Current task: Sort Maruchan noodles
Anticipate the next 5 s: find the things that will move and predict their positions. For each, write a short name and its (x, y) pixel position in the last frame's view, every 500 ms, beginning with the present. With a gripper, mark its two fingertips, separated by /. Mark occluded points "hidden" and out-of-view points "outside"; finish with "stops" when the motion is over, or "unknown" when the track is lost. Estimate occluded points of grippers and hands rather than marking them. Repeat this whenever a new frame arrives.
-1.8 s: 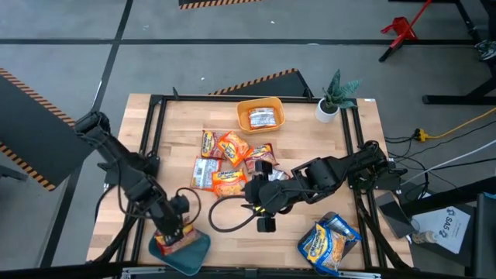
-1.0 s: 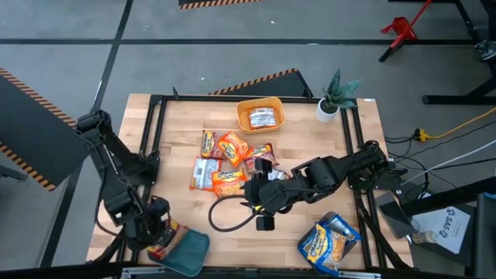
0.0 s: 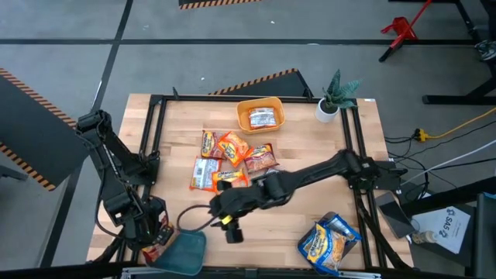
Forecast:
teal plastic container: (176, 251) (176, 244) (177, 237) (177, 230) (180, 229) (181, 231) (178, 233) stops
dark red noodle packet: (154, 242) (158, 233) (162, 225) (166, 216) (168, 214) (169, 216) (167, 218) (170, 220) (174, 222) (173, 223) (170, 228)
robot's left gripper: (156, 235)/(156, 235) (158, 224)/(158, 224) (164, 219)/(164, 219) (165, 216)/(165, 216) (166, 213)/(166, 213) (167, 213)/(167, 213) (165, 217)/(165, 217) (166, 222)/(166, 223) (161, 223)/(165, 228) (186, 214)/(187, 215) (186, 212)/(186, 212)
robot's right gripper: (211, 227)/(210, 216) (209, 234)/(209, 224) (202, 220)/(202, 210) (210, 229)/(210, 219) (201, 230)/(200, 220) (208, 236)/(205, 226) (205, 238)/(203, 228) (203, 236)/(202, 225) (203, 235)/(202, 224) (203, 233)/(202, 223) (204, 231)/(204, 221)

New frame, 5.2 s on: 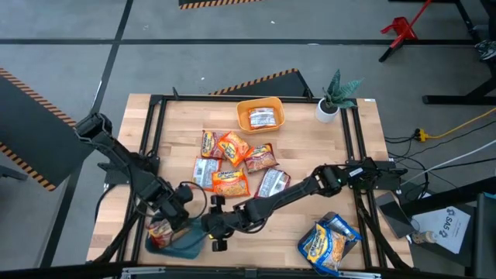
teal plastic container: (176, 237) (176, 237) (180, 244) (182, 247) (183, 248) (183, 248) (182, 247) (184, 243) (185, 244) (186, 248) (184, 248)
dark red noodle packet: (168, 231) (168, 232) (175, 235) (187, 241) (190, 242) (190, 242) (190, 243) (192, 241) (193, 243) (193, 249) (188, 253)
robot's left gripper: (180, 213)/(180, 213) (182, 211)/(182, 211) (181, 211)/(181, 211) (180, 206)/(180, 206) (170, 218)/(170, 218) (157, 240)/(157, 240) (161, 239)/(161, 239) (170, 236)/(170, 236) (174, 241)/(174, 241) (180, 241)/(180, 241) (189, 223)/(189, 223)
robot's right gripper: (204, 229)/(204, 219) (201, 224)/(202, 214) (208, 233)/(209, 223) (202, 232)/(202, 222) (195, 235)/(193, 224) (196, 234)/(194, 223) (202, 241)/(200, 231) (207, 244)/(206, 234) (204, 230)/(202, 220) (201, 216)/(201, 206) (201, 212)/(201, 202)

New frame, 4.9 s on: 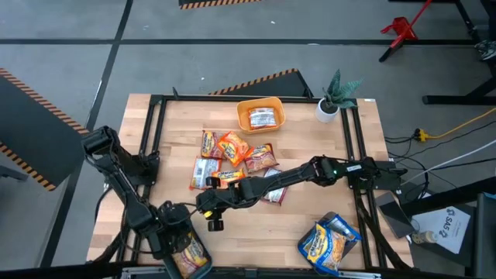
dark red noodle packet: (188, 255) (184, 246) stops
robot's left gripper: (189, 227)/(189, 227) (191, 213)/(191, 213) (186, 193)/(186, 193) (184, 178)/(184, 178) (202, 180)/(202, 180) (214, 179)/(214, 179) (218, 183)/(219, 186) (216, 186)/(217, 190) (216, 188)/(218, 191) stops
robot's right gripper: (201, 213)/(201, 202) (206, 208)/(206, 198) (223, 185)/(224, 175) (277, 142)/(279, 132) (267, 153)/(272, 149) (248, 177)/(254, 173) (244, 183)/(255, 179) (240, 185)/(251, 181) (234, 190)/(244, 186) (231, 184)/(241, 180) (228, 184)/(237, 180)

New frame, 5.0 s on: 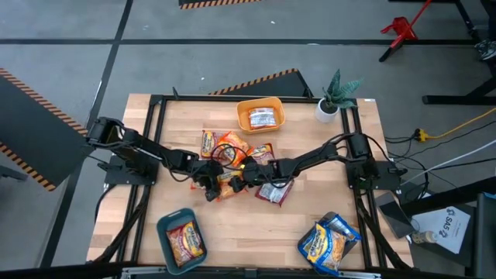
orange noodle packet: (229, 184) (229, 184) (221, 167) (235, 137) (257, 108) (261, 109) (263, 114) (266, 113) stops
robot's left gripper: (220, 186)/(221, 189) (220, 189)/(221, 192) (217, 182)/(217, 185) (211, 156)/(212, 158) (211, 152)/(212, 154) (210, 136)/(212, 138) (210, 134)/(212, 136) (209, 135)/(211, 137) (196, 157)/(198, 160) (199, 168)/(200, 171) (205, 152)/(206, 155)
robot's right gripper: (228, 184)/(237, 180) (230, 185)/(235, 183) (220, 180)/(222, 178) (234, 129)/(236, 128) (255, 107)/(258, 106) (262, 106)/(264, 105) (261, 110)/(263, 109) (266, 110)/(275, 107) (259, 106)/(266, 101) (238, 149)/(241, 139) (237, 164)/(237, 150)

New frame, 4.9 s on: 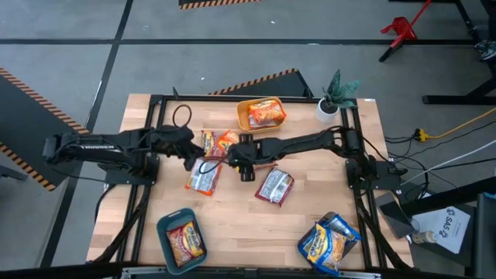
robot's left gripper: (205, 151)/(206, 154) (205, 152)/(206, 155) (205, 152)/(206, 155) (205, 152)/(206, 155) (204, 148)/(206, 151) (219, 138)/(220, 140) (222, 139)/(223, 140) (220, 143)/(220, 144) stops
robot's right gripper: (239, 163)/(239, 151) (234, 162)/(234, 145) (232, 152)/(233, 142) (231, 153)/(231, 153) (228, 142)/(228, 141) (238, 145)/(242, 136) (243, 152)/(249, 145) (242, 152)/(248, 147) (234, 158)/(232, 148) (235, 159)/(232, 146) (235, 151)/(233, 136)

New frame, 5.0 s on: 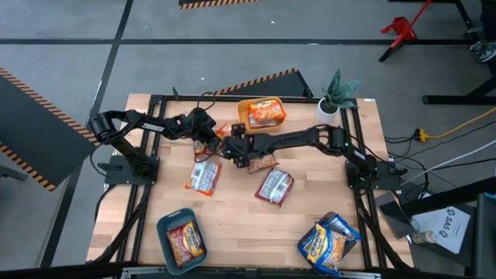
orange noodle packet: (229, 139) (229, 138) (229, 136) (227, 140) (232, 131) (244, 114) (250, 113) (257, 112) stops
robot's left gripper: (218, 144)/(219, 145) (219, 145)/(220, 146) (218, 147)/(219, 148) (214, 134)/(214, 135) (210, 131)/(211, 131) stops
robot's right gripper: (235, 151)/(233, 136) (235, 152)/(233, 138) (237, 146)/(236, 142) (230, 149)/(230, 149) (225, 118)/(225, 118) (246, 109)/(246, 109) (251, 101)/(251, 101) (252, 102)/(252, 102) (252, 104)/(252, 104) (251, 102)/(251, 102) (247, 108)/(247, 108)

